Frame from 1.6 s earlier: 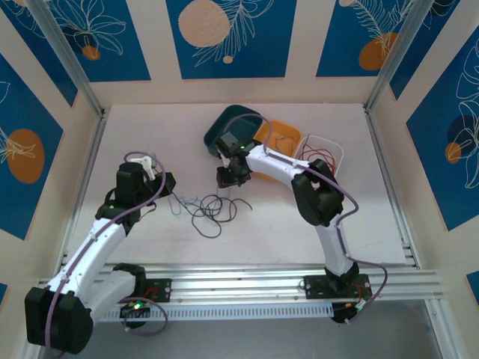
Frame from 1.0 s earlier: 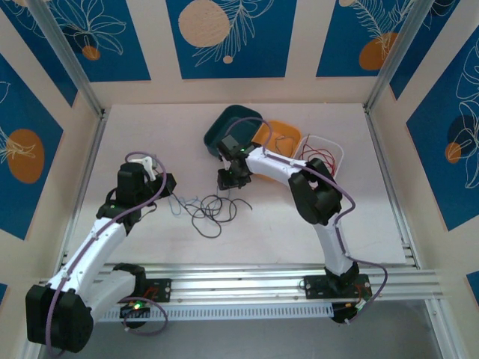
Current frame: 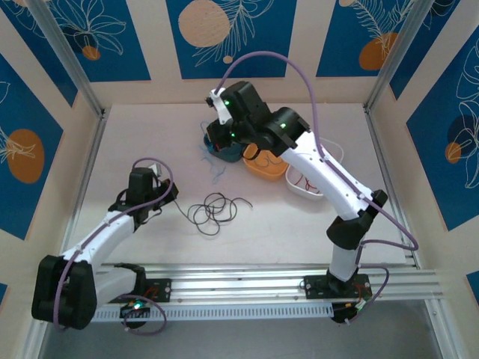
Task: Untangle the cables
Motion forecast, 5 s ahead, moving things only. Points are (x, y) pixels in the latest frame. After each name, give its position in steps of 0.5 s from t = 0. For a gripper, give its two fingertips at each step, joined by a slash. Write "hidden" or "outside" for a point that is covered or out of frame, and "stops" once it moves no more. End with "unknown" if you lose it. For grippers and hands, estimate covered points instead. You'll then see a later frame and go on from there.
light blue cable: (211, 153) (235, 140) (260, 127) (269, 130) (268, 145) (268, 153) stops
black cable: (219, 206) (219, 206) (219, 206) (219, 206) (219, 206) (219, 206) (219, 206) (219, 206) (219, 206) (219, 206) (230, 205)
robot's left gripper: (174, 188)/(175, 188) (177, 189)/(177, 189) (178, 189)/(178, 189) (180, 190)/(180, 190) (180, 190)/(181, 190) (181, 190)/(181, 190) (181, 189)/(181, 189) (181, 189)/(181, 189) (181, 188)/(182, 188) (182, 187)/(182, 187) (179, 178)/(180, 178)
robot's right gripper: (213, 132)/(213, 131) (240, 98)/(240, 98) (269, 88)/(269, 88) (278, 111)/(278, 111) (284, 131)/(284, 131) (281, 145)/(282, 145) (276, 140)/(284, 140) (272, 141)/(282, 140) (232, 188)/(243, 185) (210, 216)/(221, 212) (220, 204)/(220, 204)

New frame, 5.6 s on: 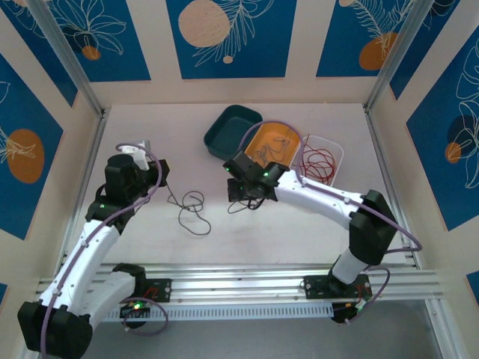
black cable: (242, 203) (226, 192) (230, 177) (238, 174) (235, 173) (228, 171) (222, 168) (216, 165) (204, 159) stops
black cable: (250, 201) (239, 188) (242, 176) (249, 174) (247, 174) (239, 174) (230, 178) (220, 183) (216, 188) stops
robot's left gripper: (165, 162)/(165, 162) (176, 159)/(176, 159) (195, 174)/(198, 174) (197, 167)/(212, 173) (207, 173)/(224, 187) (206, 155)/(225, 167) (202, 147)/(212, 150) (191, 131)/(197, 131) (181, 128)/(181, 128) (187, 134)/(187, 134) (189, 138)/(189, 138)
robot's right gripper: (237, 191)/(238, 191) (224, 177)/(225, 177) (231, 162)/(231, 162) (242, 156)/(242, 156) (242, 153)/(242, 153) (233, 155)/(233, 155) (230, 160)/(230, 160) (237, 174)/(237, 174) (240, 173)/(251, 174) (219, 162)/(236, 153) (210, 157)/(227, 146)

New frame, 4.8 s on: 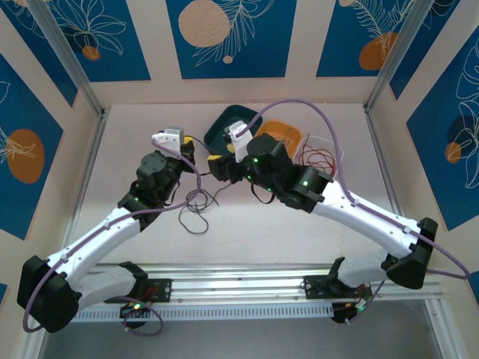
black cable: (206, 159) (205, 158) (208, 152) (215, 156) (221, 159) (223, 159) (226, 147) (231, 130) (235, 126) stops
robot's left gripper: (188, 137)/(188, 137) (188, 139)/(188, 139) (184, 143)/(184, 143) (166, 137)/(166, 137) (194, 139)/(194, 139) (205, 144)/(205, 144) (174, 132)/(204, 142) (152, 136)/(184, 138) (155, 141)/(186, 143) (157, 144)/(188, 145) (158, 147)/(188, 148)
robot's right gripper: (213, 158)/(230, 147) (212, 149)/(230, 140) (236, 139)/(254, 135) (272, 144)/(290, 143) (230, 157)/(242, 148) (219, 152)/(221, 150) (231, 129)/(231, 129) (235, 108)/(236, 108) (248, 113)/(248, 113) (249, 103)/(249, 103) (246, 104)/(246, 104)

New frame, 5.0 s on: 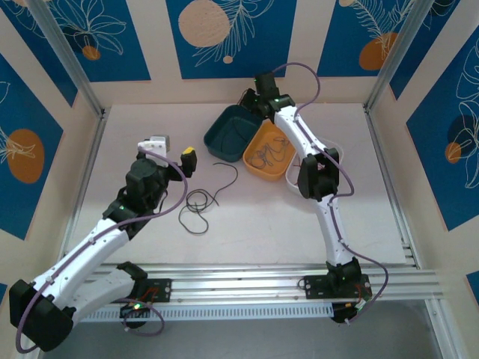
black cable: (235, 127) (233, 131) (232, 135) (232, 137) (233, 138) (233, 138) (233, 138) (233, 138) (233, 138) (233, 138) hidden
black cable: (216, 188) (216, 188) (216, 188) (216, 188) (216, 188) (216, 188) (216, 188) (215, 188) (213, 191) (203, 177) (197, 143)
black cable: (194, 211) (194, 211) (194, 211) (194, 211) (194, 211) (194, 211) (194, 211) (194, 211) (196, 213) (200, 212) (207, 206)
robot's left gripper: (158, 147)/(188, 148) (157, 148)/(187, 149) (159, 149)/(189, 150) (162, 156)/(191, 156) (159, 161)/(187, 158) (165, 188)/(190, 181) (160, 203)/(184, 194) stops
robot's right gripper: (246, 104)/(246, 104) (237, 121)/(237, 121) (240, 133)/(240, 133) (235, 129)/(244, 129) (234, 116)/(247, 115) (224, 171)/(239, 169) (215, 191)/(229, 191) (214, 193)/(225, 193) (221, 195)/(221, 195) (209, 172)/(209, 172) (202, 138)/(203, 138)

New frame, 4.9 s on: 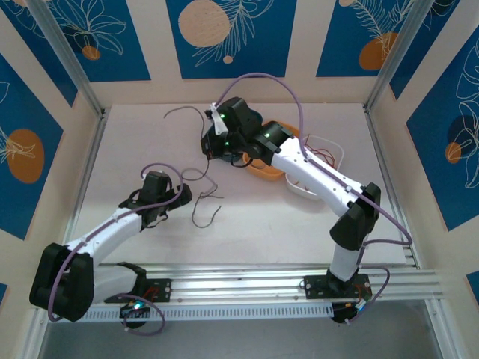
black cable: (196, 152) (201, 108) (219, 119) (233, 130) (236, 132) stops
black cable: (206, 204) (213, 211) (213, 211) (213, 211) (213, 211) (213, 211) (213, 211) (213, 211) (214, 202) (216, 187) (222, 164)
robot's left gripper: (161, 202)/(185, 193) (161, 202)/(184, 193) (161, 202)/(185, 193) (161, 202)/(185, 193) (162, 204)/(186, 194) (166, 203)/(189, 195) (188, 203)/(209, 204) (216, 200)/(231, 206) (228, 203)/(234, 206) (231, 183)/(231, 183) (226, 120)/(226, 120)
robot's right gripper: (204, 147)/(204, 147) (211, 107)/(211, 107) (232, 105)/(232, 105) (241, 126)/(241, 126) (244, 136)/(245, 136) (234, 135)/(241, 137) (241, 128)/(256, 130) (273, 147)/(292, 151) (279, 150)/(299, 156) (281, 152)/(301, 158) (285, 155)/(313, 163)

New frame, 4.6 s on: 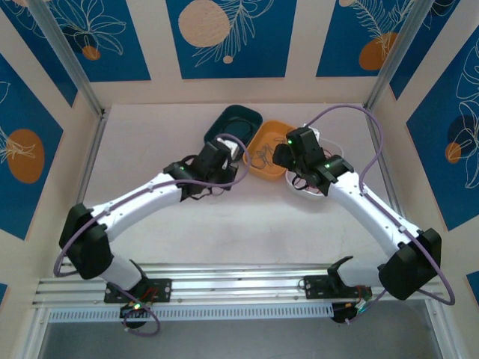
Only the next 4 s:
black cable: (216, 184) (224, 158) (231, 133) (234, 132) stops
robot's left gripper: (229, 171)/(229, 171) (228, 109)/(228, 109) (237, 104)/(237, 104) (238, 124)/(239, 124) (220, 122)/(242, 125) (150, 161)/(178, 160) (133, 177)/(161, 176) (146, 176)/(171, 179) (145, 169)/(171, 172)
robot's right gripper: (282, 153)/(302, 159) (288, 156)/(316, 165) (298, 164)/(326, 175) (304, 167)/(332, 179) (313, 167)/(341, 180) (331, 181)/(360, 191) (328, 188)/(356, 197) (321, 176)/(346, 182) (313, 165)/(338, 169)

